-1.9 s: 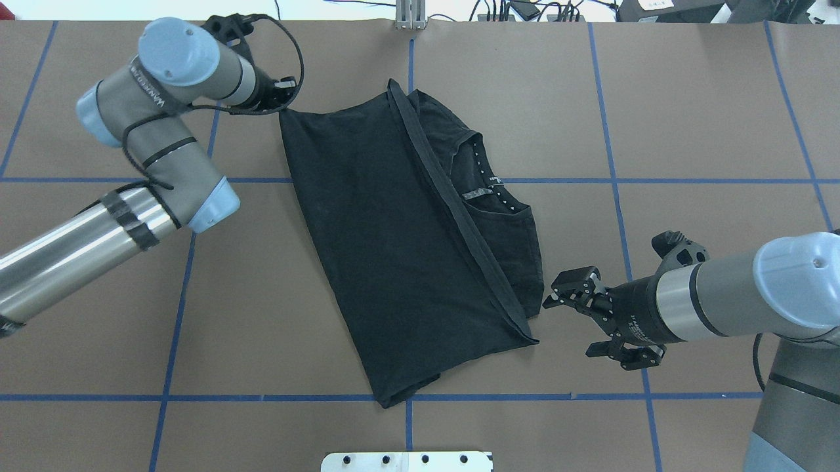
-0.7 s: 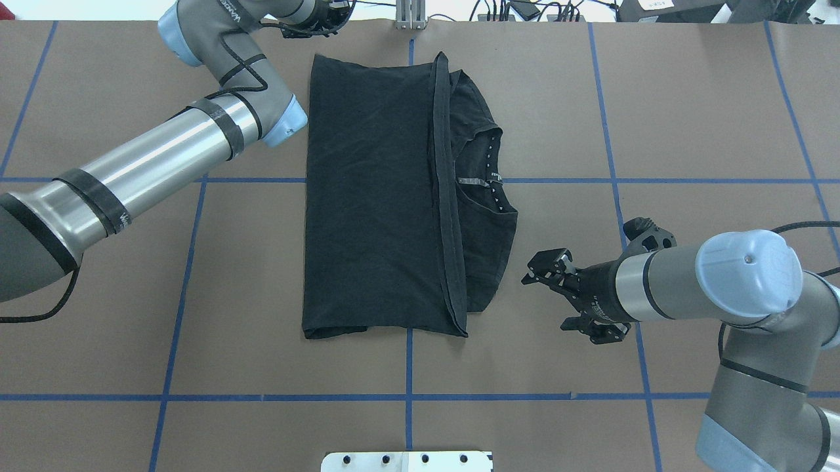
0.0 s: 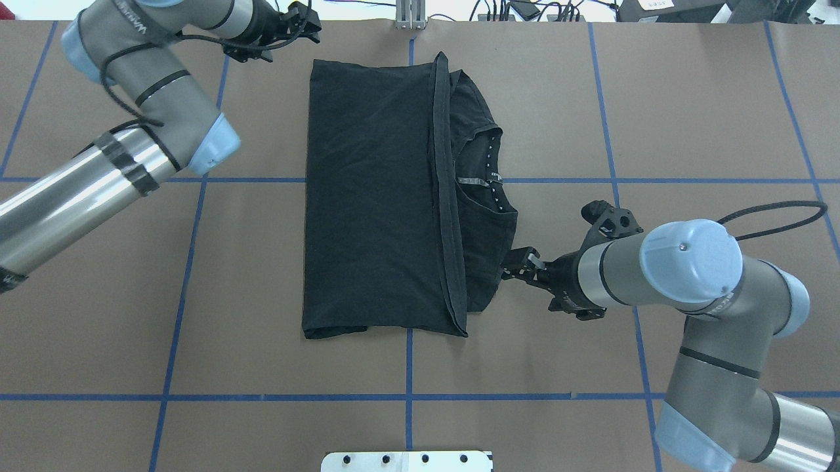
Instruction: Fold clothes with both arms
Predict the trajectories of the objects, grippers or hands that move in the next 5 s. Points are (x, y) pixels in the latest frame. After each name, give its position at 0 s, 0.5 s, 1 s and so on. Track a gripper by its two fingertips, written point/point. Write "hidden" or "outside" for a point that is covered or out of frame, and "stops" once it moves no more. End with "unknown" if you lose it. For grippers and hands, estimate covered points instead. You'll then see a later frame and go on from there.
black T-shirt: (400, 198) (400, 198) (400, 198) (400, 198) (401, 199) (412, 214) (421, 227) stops
robot's left gripper: (272, 57)/(315, 41) (234, 89)/(277, 73) (231, 92)/(274, 76) stops
robot's right gripper: (508, 276)/(551, 305) (456, 298)/(503, 307) (439, 323)/(479, 320) (458, 322)/(462, 321) (474, 313)/(474, 313) (511, 345)/(512, 345) (499, 347)/(528, 345) (482, 323)/(531, 345) (481, 312)/(519, 341) (486, 305)/(520, 332) (490, 306)/(520, 330)

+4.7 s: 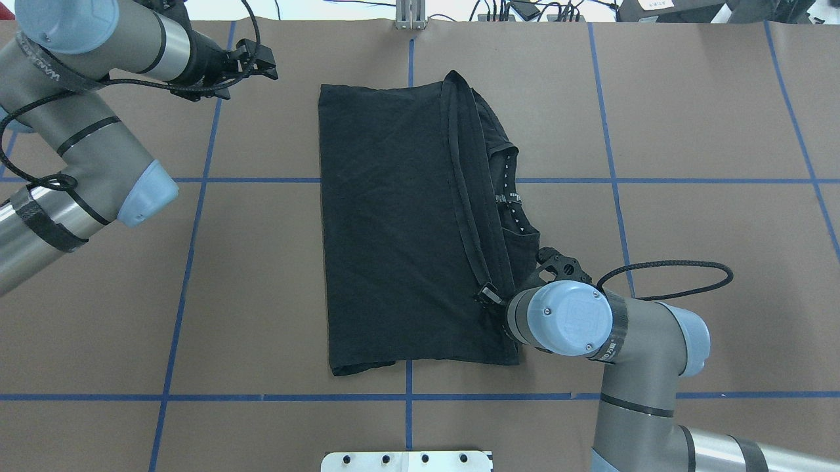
black T-shirt: (421, 227) (421, 226) (421, 225) (421, 225) (422, 228) (424, 231) (425, 232) (425, 232) (425, 233) (432, 235) (442, 237)
robot's left gripper: (230, 93)/(274, 76) (228, 94)/(272, 77) (227, 94)/(272, 77) (225, 98)/(269, 80) (266, 183)/(305, 153) (307, 307)/(343, 274) (318, 372)/(350, 342) (327, 374)/(348, 354) (338, 364)/(338, 364) (337, 369)/(337, 369) (338, 326)/(338, 326)
robot's right gripper: (488, 305)/(521, 331) (491, 308)/(516, 328) (500, 311)/(502, 312) (499, 307)/(501, 308) (499, 313)/(501, 314) (505, 317)/(507, 319) (505, 318)/(507, 320) (505, 319)/(507, 320) (505, 319)/(507, 320) (523, 333)/(524, 335) (535, 323)/(537, 324)

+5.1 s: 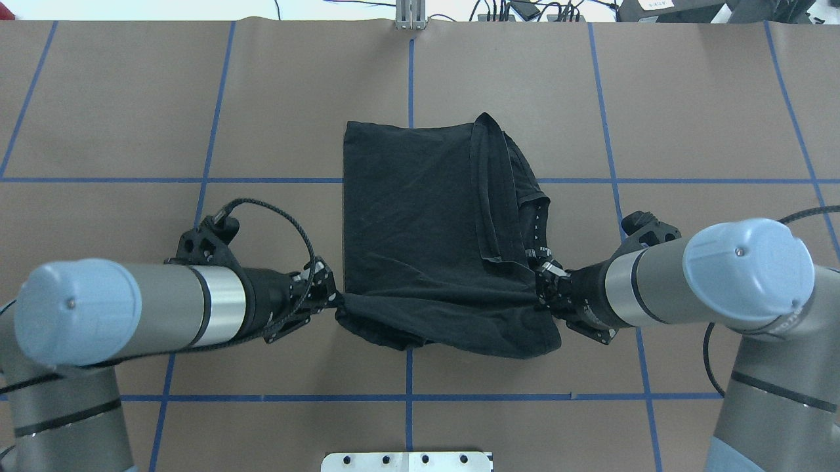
black T-shirt: (444, 237) (446, 208) (448, 189) (449, 182) (449, 182) (449, 182) (449, 182) (448, 178) stops
robot's left gripper: (339, 300)/(339, 300) (332, 179)/(332, 179) (328, 113)/(329, 113) (297, 81)/(329, 54) (291, 75)/(327, 45) (268, 54)/(308, 26) (254, 55)/(295, 28) (252, 51)/(293, 23) (250, 46)/(292, 17) (247, 45)/(290, 17) (238, 47)/(281, 20)
robot's right gripper: (538, 309)/(540, 311) (526, 214)/(528, 216) (504, 128)/(505, 129) (484, 86)/(508, 105) (459, 81)/(498, 110) (423, 137)/(438, 148) (433, 158)/(433, 158) (455, 129)/(455, 129) (453, 92)/(453, 92) (405, 92)/(405, 92) (388, 126)/(388, 126)

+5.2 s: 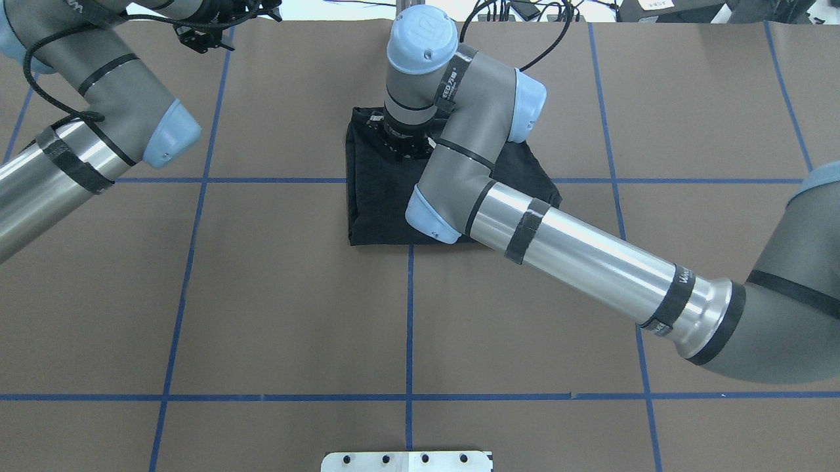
robot's left gripper: (233, 44)/(277, 19) (232, 43)/(275, 18) (231, 41)/(275, 16) (216, 43)/(260, 19) (117, 50)/(166, 46) outside/(33, 67) outside outside outside outside outside
robot's right gripper: (401, 156)/(401, 156) (407, 143)/(407, 143) (397, 103)/(397, 103) (385, 77)/(385, 77) (463, 57)/(463, 58) (696, 116)/(701, 118) (837, 153)/outside outside outside outside outside

